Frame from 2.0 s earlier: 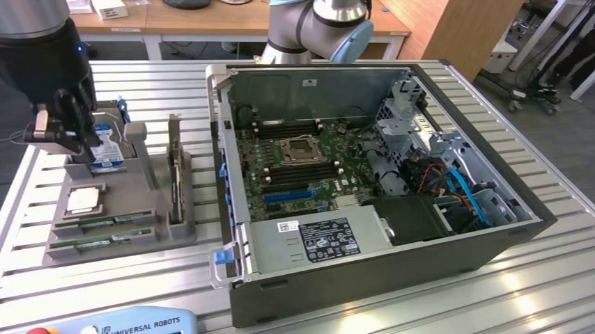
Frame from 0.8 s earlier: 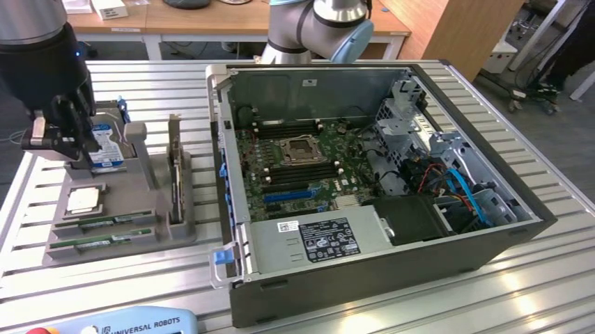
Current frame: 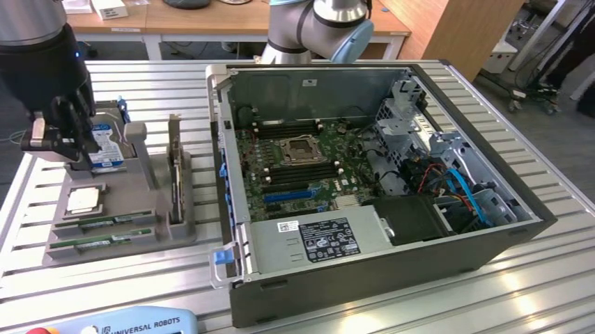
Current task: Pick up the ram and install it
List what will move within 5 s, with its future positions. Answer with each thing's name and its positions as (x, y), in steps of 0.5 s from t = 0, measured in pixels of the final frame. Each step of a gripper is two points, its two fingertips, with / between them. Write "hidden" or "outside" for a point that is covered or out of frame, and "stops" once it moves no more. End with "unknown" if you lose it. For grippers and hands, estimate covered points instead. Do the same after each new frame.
gripper: (90, 152)/(84, 167) (89, 154)/(83, 169) (88, 156)/(83, 171) (88, 158)/(82, 174) (87, 161)/(81, 177) (87, 164)/(81, 180) (86, 167)/(80, 183) (86, 167)/(80, 184) (86, 168)/(81, 185) stops

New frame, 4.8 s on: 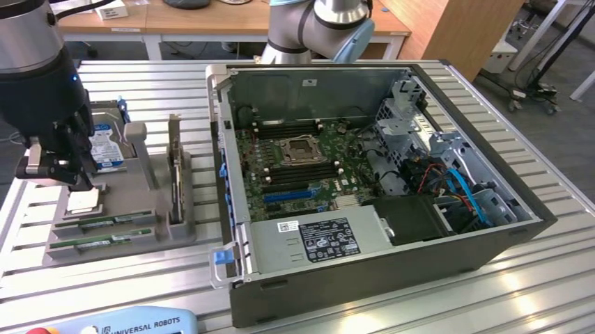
gripper: (88, 171)/(82, 188) (88, 172)/(82, 188) (89, 172)/(83, 188) (89, 173)/(83, 189) (89, 173)/(83, 189) (88, 175)/(83, 191) (89, 176)/(83, 192) (91, 180)/(85, 196) (93, 185)/(87, 202) stops

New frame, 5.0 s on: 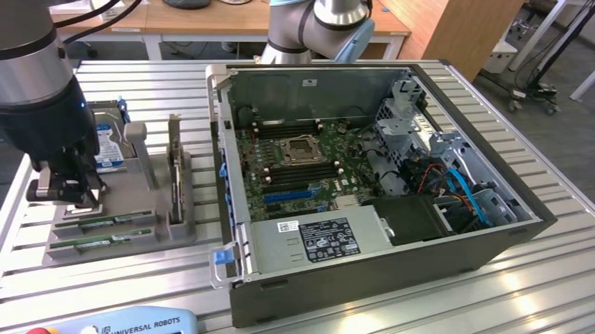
gripper: (93, 188)/(88, 204) (94, 190)/(89, 206) (95, 192)/(90, 208) (95, 192)/(90, 209) (95, 195)/(90, 211) (96, 197)/(91, 214) (97, 199)/(92, 216) (97, 199)/(92, 216) (98, 201)/(93, 218) stops

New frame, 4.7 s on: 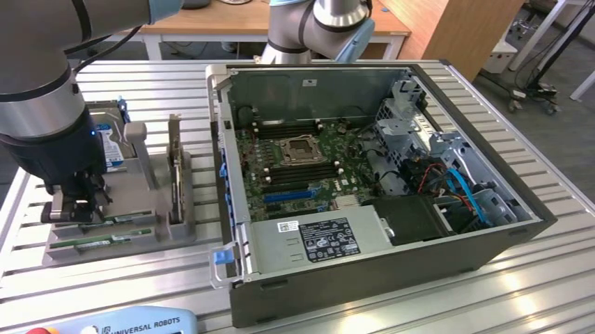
gripper: (100, 204)/(95, 221) (100, 205)/(95, 221) (101, 206)/(97, 223) (103, 209)/(98, 225) (104, 212)/(100, 228) stops

